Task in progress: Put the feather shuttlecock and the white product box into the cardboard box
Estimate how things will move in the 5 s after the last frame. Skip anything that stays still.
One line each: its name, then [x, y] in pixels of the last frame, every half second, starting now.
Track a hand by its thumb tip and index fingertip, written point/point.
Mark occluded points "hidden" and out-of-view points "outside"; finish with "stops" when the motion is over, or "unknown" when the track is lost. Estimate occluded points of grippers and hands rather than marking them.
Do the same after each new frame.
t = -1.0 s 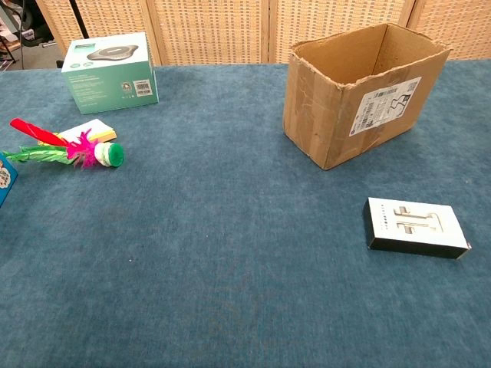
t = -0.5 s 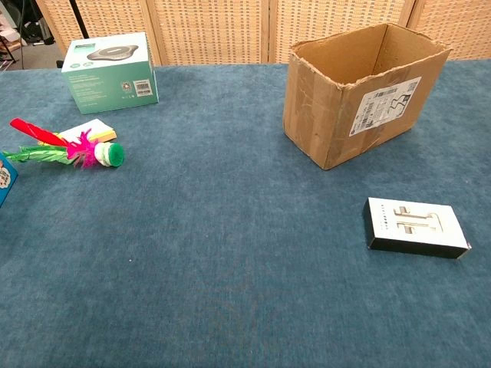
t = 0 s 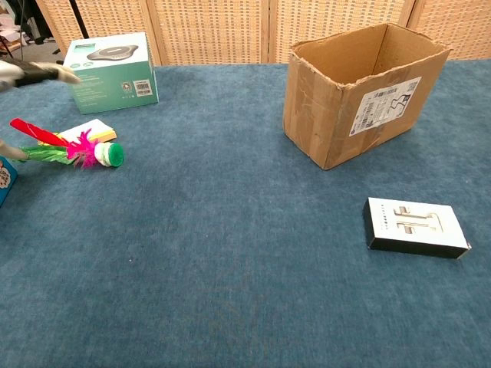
colorful feather shuttlecock: [72, 149] [72, 149] [74, 153] [79, 123] [152, 38] hidden [342, 12] [352, 72] [359, 75] stops
left robot hand: [25, 156]/[78, 81] [73, 170]/[114, 129] [84, 166]/[104, 147] [85, 137]/[103, 120] outside outside [331, 27]/[358, 15] [333, 45]/[426, 0] outside outside outside

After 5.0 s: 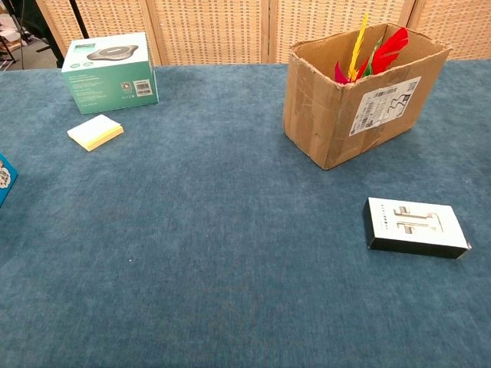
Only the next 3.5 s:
colorful feather shuttlecock: [361, 75] [361, 75] [361, 75] [361, 75] [361, 75] [361, 75] [364, 76] [373, 79]
white product box with black sides: [415, 227] [415, 227] [415, 227] [404, 199] [428, 35] hidden [388, 11] [400, 23]
right robot hand: outside [489, 234]/[427, 160] [453, 258]/[381, 182] [431, 233]/[382, 172] [450, 74]/[402, 6] outside [415, 30]/[376, 1] [433, 33]/[382, 5]

